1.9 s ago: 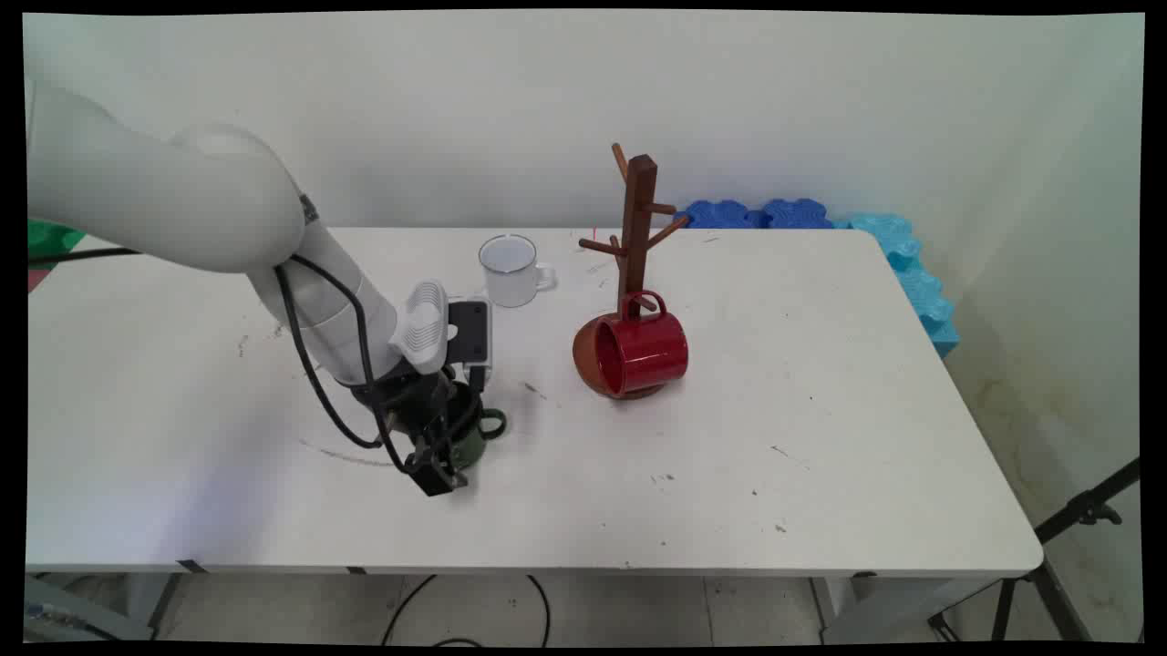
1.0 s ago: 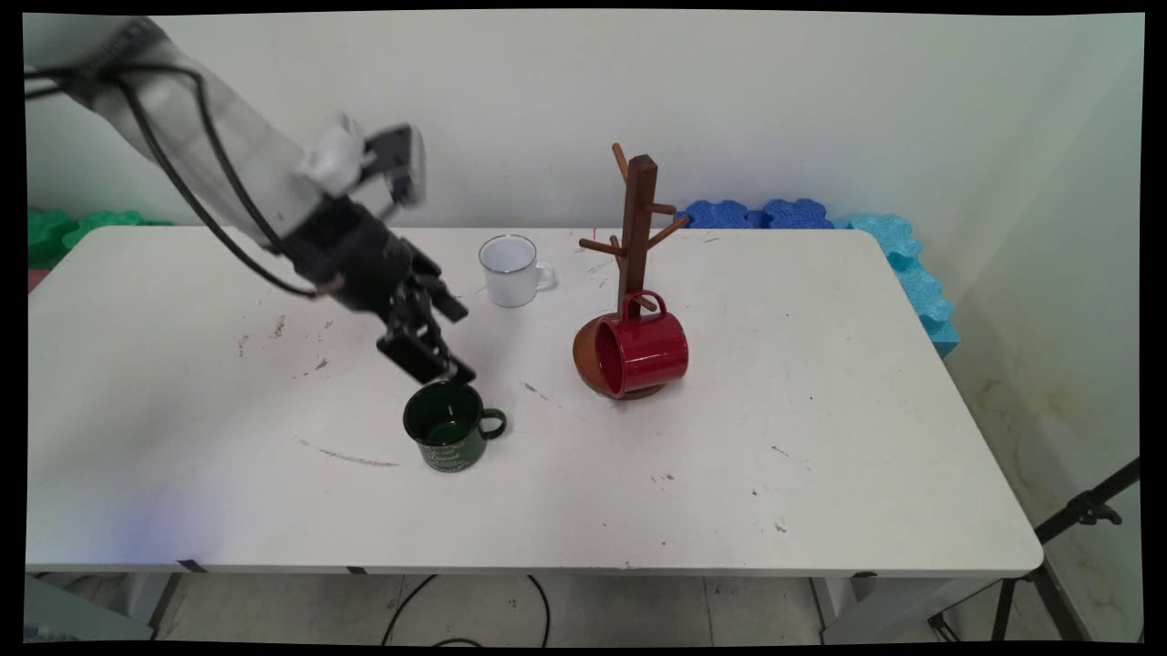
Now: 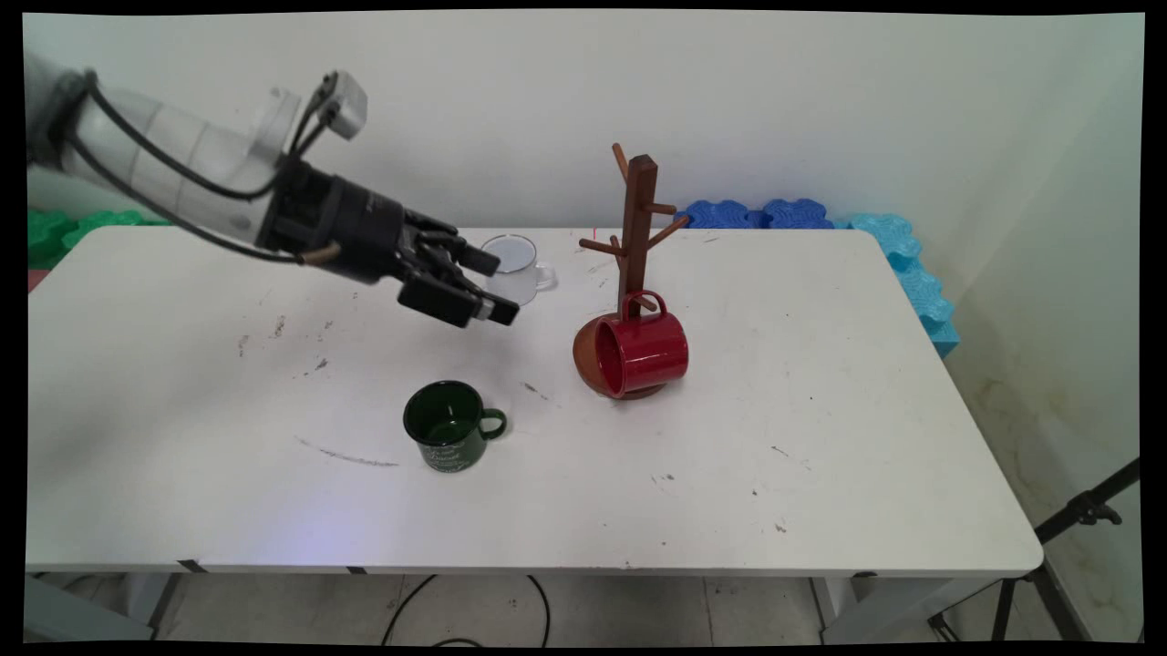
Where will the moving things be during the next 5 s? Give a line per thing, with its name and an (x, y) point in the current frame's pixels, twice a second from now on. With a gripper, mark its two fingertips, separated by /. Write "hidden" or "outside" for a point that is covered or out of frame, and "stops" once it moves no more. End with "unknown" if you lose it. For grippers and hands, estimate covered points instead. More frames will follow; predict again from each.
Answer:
black two-finger gripper: (514, 315)/(496, 266) (549, 340)/(521, 297) (576, 359)/(542, 323) (604, 375)/(566, 340) (631, 391)/(589, 358) (651, 393)/(608, 361) (667, 391)/(624, 360) (672, 387)/(629, 356) (676, 384)/(634, 354) (677, 379)/(644, 356) (674, 372)/(656, 359)

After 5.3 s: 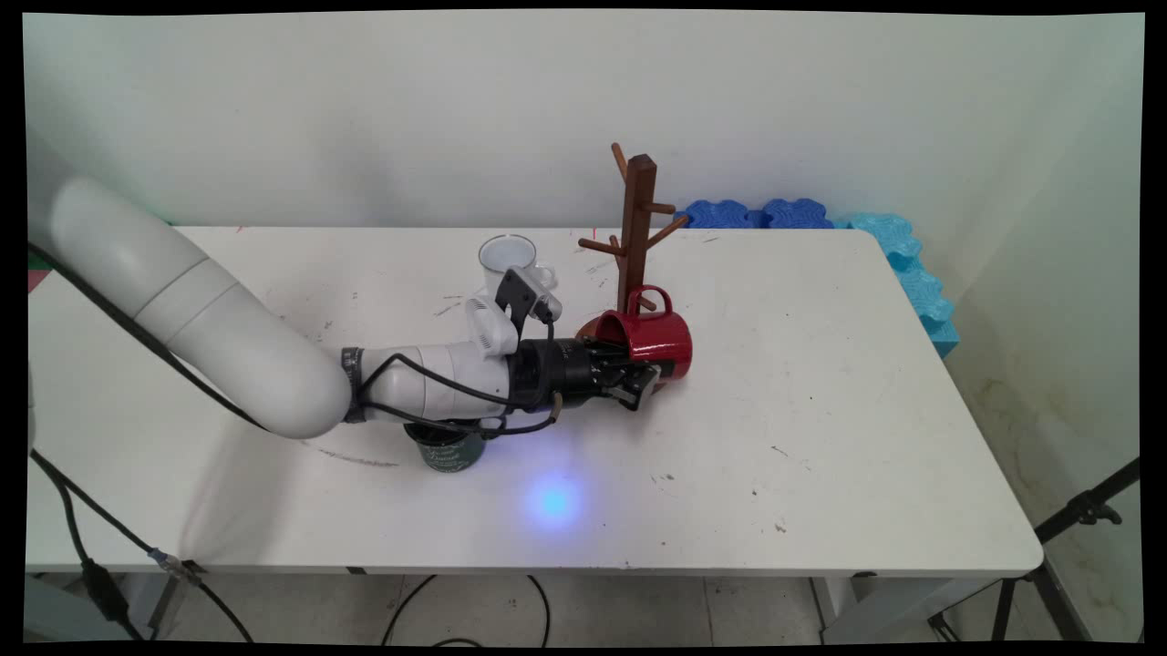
red mug: (645, 343) (647, 346) (649, 349) (634, 340) (616, 324) (596, 295) (576, 267) (552, 244) (518, 232) (472, 228) (445, 229)
black two-finger gripper: (673, 368)/(662, 361) (675, 374)/(664, 366) (676, 380)/(665, 371) (662, 373)/(652, 364) (643, 359)/(634, 350) (619, 332)/(612, 322) (596, 304)/(590, 294) (566, 284)/(562, 273) (523, 274)/(522, 263) (469, 272)/(471, 261) (441, 274)/(444, 263)

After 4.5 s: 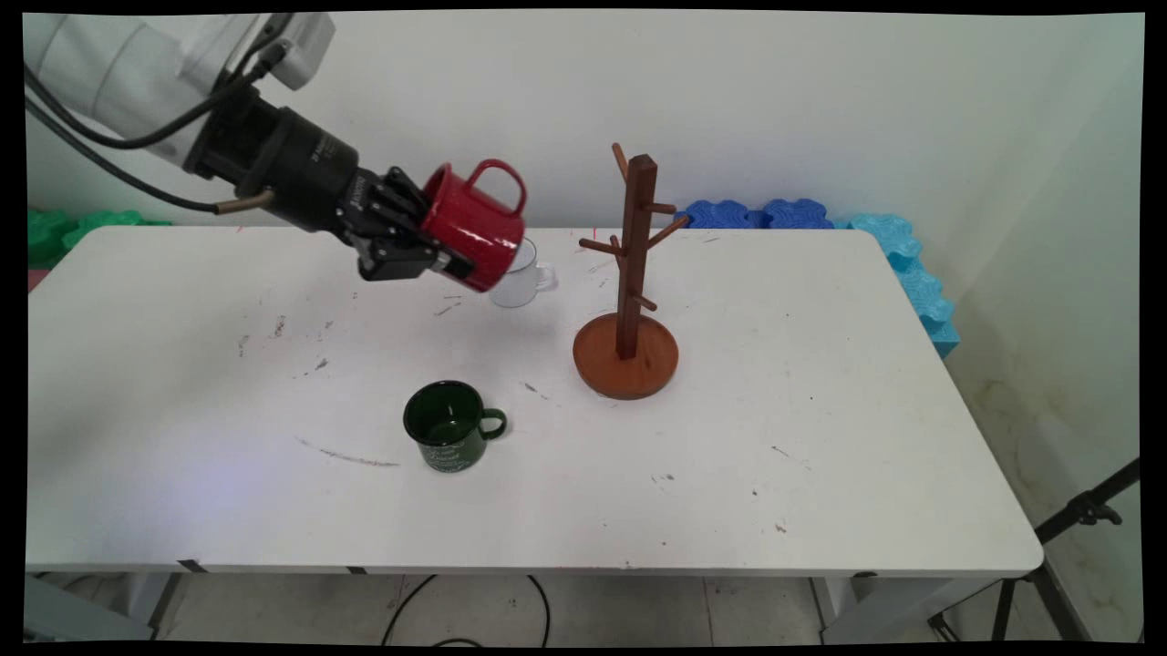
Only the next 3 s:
red mug: (474, 228) (447, 229) (428, 235) (438, 262) (460, 295) (477, 314) (485, 323)
black two-finger gripper: (470, 272)/(472, 261) (443, 274)/(446, 263) (425, 280)/(428, 268) (435, 303)/(438, 290) (453, 333)/(455, 320) (468, 350)/(470, 337) (474, 357)/(476, 344)

